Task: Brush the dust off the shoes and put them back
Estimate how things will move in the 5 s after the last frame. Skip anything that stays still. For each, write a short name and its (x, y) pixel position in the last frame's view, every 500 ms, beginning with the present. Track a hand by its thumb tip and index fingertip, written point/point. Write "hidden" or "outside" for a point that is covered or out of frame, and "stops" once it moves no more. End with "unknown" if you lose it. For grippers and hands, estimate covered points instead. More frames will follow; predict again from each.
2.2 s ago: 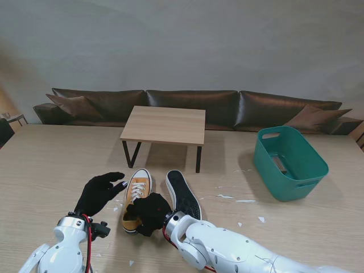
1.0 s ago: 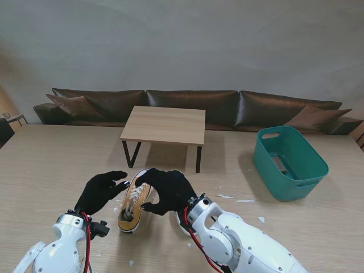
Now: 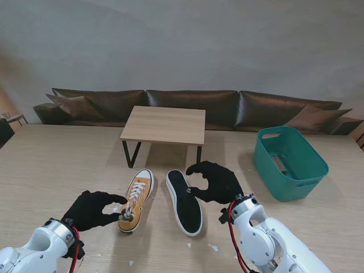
orange sneaker with white laces: (136, 201) (136, 201) (136, 201) (136, 202) (135, 203) (134, 200) (132, 198) (134, 192) (140, 180) (146, 155) (151, 129)
left robot hand: (122, 217)/(126, 201) (116, 231)/(129, 214) (120, 235)/(130, 219) (123, 238)/(130, 221) (124, 237)/(129, 219) (122, 231)/(127, 212) (120, 226)/(125, 205) (120, 219)/(125, 197) (123, 208)/(128, 186) (129, 185)/(133, 164) (138, 157)/(139, 136)

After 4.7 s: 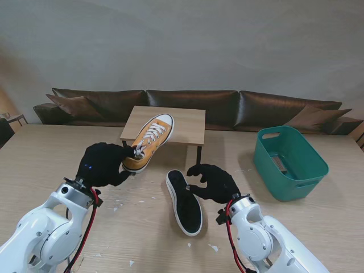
orange sneaker with white laces: (148, 143) (154, 124) (152, 117) (150, 117) (148, 119) stops
orange sneaker with white laces: (185, 202) (185, 202) (185, 202) (185, 202) (185, 202) (185, 202) (185, 202) (185, 202) (185, 202) (182, 204) (176, 210)
left robot hand: (132, 173)/(135, 152) (142, 150)/(143, 129) (144, 140)/(144, 120) (145, 139)/(143, 119) (143, 141)/(141, 122) (142, 142)/(140, 120) (143, 153)/(141, 130) (145, 173)/(142, 155) (146, 194)/(143, 179) (144, 200)/(140, 186) (140, 201)/(136, 189)
right robot hand: (187, 187)/(188, 175) (188, 185)/(190, 173) (188, 185)/(190, 173) (188, 185)/(190, 173) (188, 185)/(190, 174) (187, 186)/(189, 174) (185, 188)/(190, 176) (182, 190)/(191, 178) (178, 193)/(193, 181) (173, 201)/(188, 187) (167, 210)/(179, 190)

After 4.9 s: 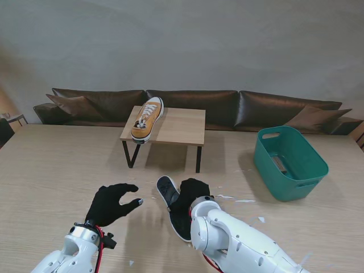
orange sneaker with white laces: (177, 209) (169, 214) (176, 212) (181, 209) (179, 202) (173, 201) (171, 206) (172, 209) (171, 207) stops
left robot hand: (142, 201)/(138, 188) (136, 201)/(130, 190) (138, 200)/(131, 186) (142, 199)/(136, 183) (154, 201)/(154, 183) (156, 195)/(156, 181) (159, 192)/(156, 179) (170, 193)/(165, 178) (177, 192)/(169, 176) (177, 193)/(170, 175) (179, 198)/(171, 176)
right robot hand: (168, 209)/(181, 189) (162, 217)/(171, 193) (169, 215)/(179, 193) (175, 212)/(185, 192) (174, 204)/(185, 188) (172, 202)/(182, 186) (170, 209)/(178, 191) (170, 214)/(177, 192) (171, 213)/(179, 193) (174, 205)/(181, 188) (177, 188)/(177, 170)

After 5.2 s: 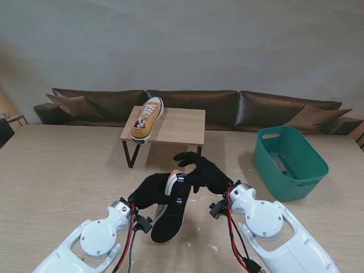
orange sneaker with white laces: (170, 207) (170, 207) (169, 208) (168, 205) (173, 188) (184, 166) (179, 167) (175, 189) (173, 199) (172, 204) (173, 204)
left robot hand: (181, 201)/(173, 177) (182, 203)/(174, 179) (182, 205)/(175, 180) (177, 201)/(172, 178) (154, 178)/(155, 164) (146, 180)/(147, 168) (146, 181)/(146, 170) (146, 183)/(146, 172) (147, 186)/(147, 176) (149, 187)/(148, 178) (149, 188)/(149, 179)
right robot hand: (178, 179)/(174, 158) (177, 189)/(172, 169) (177, 195)/(173, 174) (175, 195)/(173, 173) (178, 184)/(177, 161) (183, 170)/(183, 144) (177, 176)/(174, 152) (171, 207)/(166, 182) (170, 226)/(163, 199) (171, 236)/(162, 209) (176, 232)/(165, 215)

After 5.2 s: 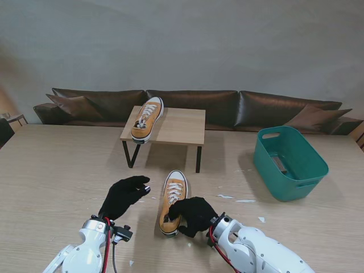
orange sneaker with white laces: (173, 203) (175, 202) (175, 202) (175, 202) (176, 203) (179, 207) (183, 206) (191, 202) (195, 185) (199, 165) (196, 141)
right robot hand: (179, 229)/(167, 218) (176, 225)/(167, 204) (175, 231)/(172, 211) (173, 237)/(172, 218) (172, 238)/(168, 221) (174, 243)/(170, 225) (177, 240)/(173, 220) (180, 229)/(175, 206) (181, 211)/(177, 186) (182, 192)/(178, 166) (176, 169)/(174, 144)

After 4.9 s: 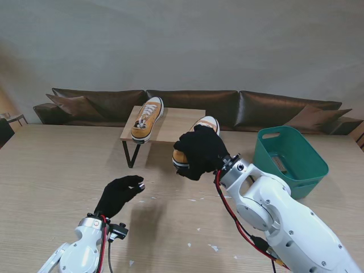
orange sneaker with white laces: (196, 143) (192, 129) (189, 122) (185, 123) stops
left robot hand: (144, 185)/(143, 179) (146, 186)/(145, 180) (147, 187)/(146, 181) (148, 188)/(146, 183) (148, 189)/(146, 184) (148, 190)/(146, 184) (148, 191)/(147, 185) (148, 191)/(147, 185) (149, 190)/(148, 184) (151, 187)/(151, 180) (153, 185)/(151, 172)
right robot hand: (177, 172)/(175, 147) (174, 155)/(171, 133) (171, 146)/(169, 126) (170, 147)/(166, 127) (168, 147)/(164, 128) (170, 147)/(165, 125) (172, 147)/(166, 121) (173, 147)/(167, 118) (167, 142)/(167, 116) (171, 150)/(175, 125) (181, 169)/(185, 144)

